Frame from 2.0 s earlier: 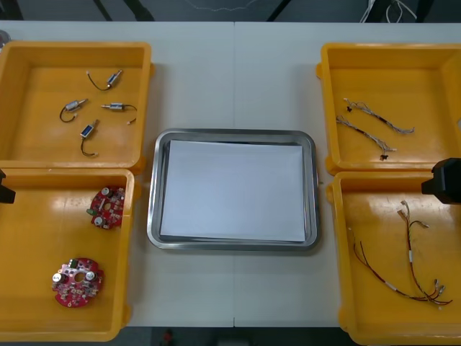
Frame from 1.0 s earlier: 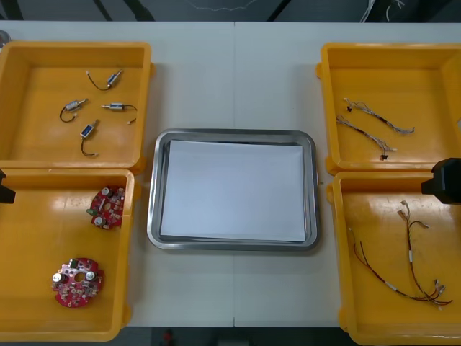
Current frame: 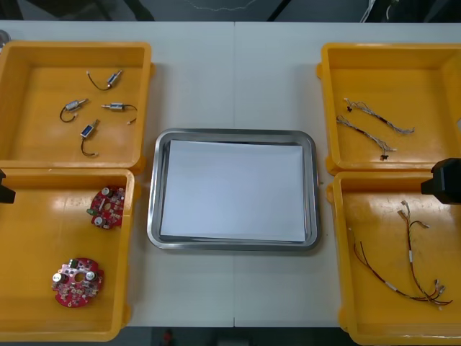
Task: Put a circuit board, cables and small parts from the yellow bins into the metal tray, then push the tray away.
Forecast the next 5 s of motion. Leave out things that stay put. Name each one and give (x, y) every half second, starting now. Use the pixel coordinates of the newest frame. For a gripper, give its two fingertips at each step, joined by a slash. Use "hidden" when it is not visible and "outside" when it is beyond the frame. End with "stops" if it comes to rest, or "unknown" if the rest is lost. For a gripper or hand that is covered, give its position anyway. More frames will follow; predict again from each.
robot's left gripper: (11, 199)/outside (11, 199)/outside (11, 199)/outside (11, 199)/outside (11, 199)/outside (11, 201)/outside (13, 217)/outside (43, 230)/(17, 232) (58, 263)/(34, 265) (65, 275)/(41, 274) (71, 278)/(47, 277)
robot's right gripper: (423, 190)/(450, 192) (423, 190)/(450, 192) (423, 190)/(450, 192) (423, 190)/(450, 192) (423, 190)/(450, 192) (423, 190)/(450, 192) (424, 207)/(452, 210) (425, 212)/(452, 214) (427, 238)/(455, 242) (419, 231)/(445, 235) (406, 241)/(430, 245)

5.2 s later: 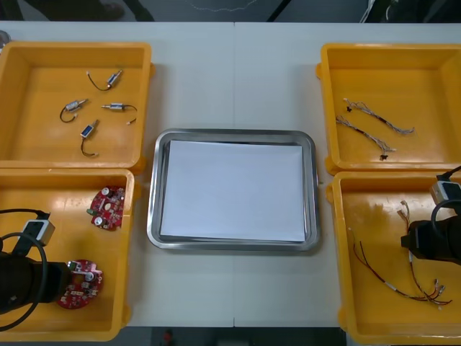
round red circuit board: (78, 284) (75, 281) (59, 256) (88, 210) (138, 195) (189, 197) (194, 209) stops
multicolored cable harness: (416, 254) (416, 254) (416, 254) (416, 254) (416, 254) (441, 253) (434, 228) (424, 210) (408, 202) (403, 198) (353, 188)
robot's left gripper: (67, 278)/(50, 278) (62, 276)/(55, 276) (46, 251)/(37, 251) (80, 203)/(72, 200) (130, 186)/(123, 183) (181, 188)/(175, 185) (187, 202)/(182, 198) (193, 206)/(176, 195) (175, 191)/(155, 180) (144, 148)/(120, 142) (81, 133)/(56, 128)
robot's right gripper: (403, 242)/(426, 245) (399, 253)/(422, 255) (395, 255)/(418, 257) (401, 259)/(413, 260) (407, 262)/(408, 262) (437, 256)/(438, 256) (426, 229)/(427, 229) (424, 214)/(425, 213) (407, 208)/(409, 208) (399, 204)/(399, 203) (354, 190)/(354, 189)

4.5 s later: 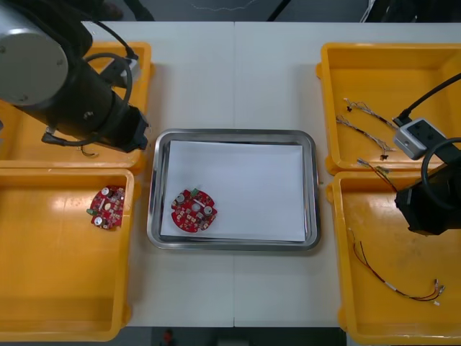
multicolored cable harness: (403, 198) (353, 188) (303, 178) (278, 182) (270, 194) (263, 206) (263, 208) stops
silver solenoid with black wire: hidden hidden (73, 109) (73, 109) (73, 109) (73, 109) (72, 107) (71, 104) (72, 99) (73, 94) (82, 93)
robot's left gripper: (144, 148)/(120, 142) (81, 133)/(56, 128) (67, 125)/(45, 119) (67, 107)/(49, 97) (65, 103)/(49, 90) (80, 110)/(64, 97) (85, 116)/(70, 105) (80, 113)/(73, 109) (80, 111)/(75, 108) (78, 108)/(73, 104) (86, 100)/(81, 97)
robot's right gripper: (399, 204)/(399, 203) (354, 190)/(354, 189) (297, 175)/(298, 174) (274, 181)/(275, 180) (267, 193)/(268, 192) (263, 208)/(263, 207) (262, 219)/(263, 216) (260, 228)/(265, 206) (273, 220)/(279, 195) (289, 197)/(303, 173) (347, 179)/(369, 164)

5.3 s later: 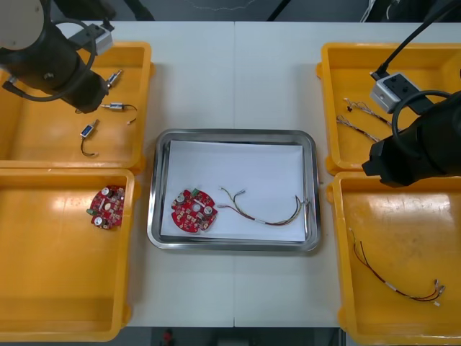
silver solenoid with black wire: (90, 97) (136, 112) hidden hidden hidden hidden (175, 167) stops
robot's left gripper: (98, 105)/(92, 101) (142, 117)/(135, 115) (173, 146)/(166, 144) (182, 159)/(176, 157) (183, 167)/(177, 165) (189, 169)/(171, 163) (195, 166)/(175, 159) (187, 150)/(165, 146) (141, 113)/(117, 112) (101, 112)/(79, 106) (90, 114)/(72, 103)
robot's right gripper: (365, 169)/(390, 157) (408, 154)/(435, 147) (431, 154)/(460, 152) (438, 148)/outside (418, 129)/(443, 123) (410, 124)/(432, 115) (403, 112)/(423, 103) (380, 119)/(398, 111) (381, 125)/(399, 117) (376, 129)/(394, 122) (378, 126)/(387, 123)

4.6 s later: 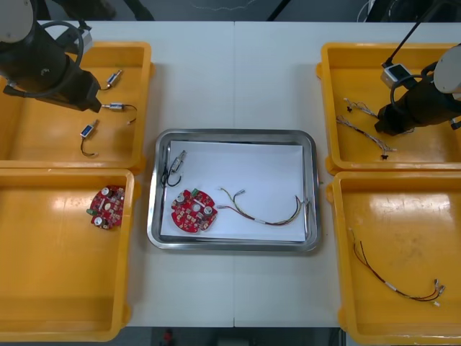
blue solenoid with black wire: (88, 136) (88, 136) (88, 136) (88, 136) (88, 136) (87, 136) (84, 131) (83, 121) (88, 118) (94, 115) (96, 114)
gray cable harness: (377, 116) (379, 117) (380, 118) (384, 115) (395, 105) (367, 90) (322, 102) (284, 123) (268, 147) (263, 163) (261, 169)
robot's left gripper: (98, 110)/(76, 105) (89, 116)/(71, 106) (97, 130)/(80, 119) (102, 132)/(86, 121) (103, 136)/(86, 126) (96, 135)/(90, 131) (91, 130)/(86, 127) (87, 123)/(79, 120) (94, 120)/(86, 118) (100, 114)/(92, 111) (100, 114)/(92, 111)
robot's right gripper: (376, 129)/(394, 122) (381, 124)/(383, 123) (382, 127)/(382, 127) (385, 120)/(385, 120) (397, 110)/(397, 110) (370, 96)/(371, 96) (328, 109)/(328, 109) (287, 128)/(287, 127) (274, 145)/(274, 145) (268, 162)/(268, 161) (267, 164)/(267, 164)

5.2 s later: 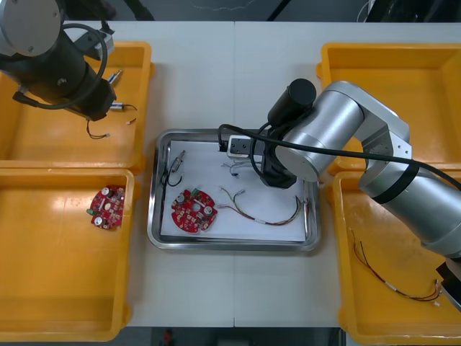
blue solenoid with black wire: (96, 114) (96, 114) (104, 114) (137, 126) (178, 145) (196, 160) (200, 169) stops
robot's left gripper: (100, 114)/(92, 111) (100, 114)/(92, 111) (105, 113)/(97, 110) (135, 127)/(127, 126) (183, 142)/(176, 140) (200, 158)/(193, 157) (204, 166)/(197, 165) (211, 166)/(189, 162) (207, 155)/(184, 152) (170, 127)/(143, 128) (104, 125)/(78, 123)
robot's right gripper: (268, 166)/(269, 162) (272, 176)/(274, 154) (300, 176)/(303, 152) (324, 137)/(342, 119) (370, 121)/(395, 113) (424, 135)/(452, 133) (446, 159)/outside (446, 180)/outside (441, 186)/outside (435, 189)/outside (410, 189)/(438, 189)

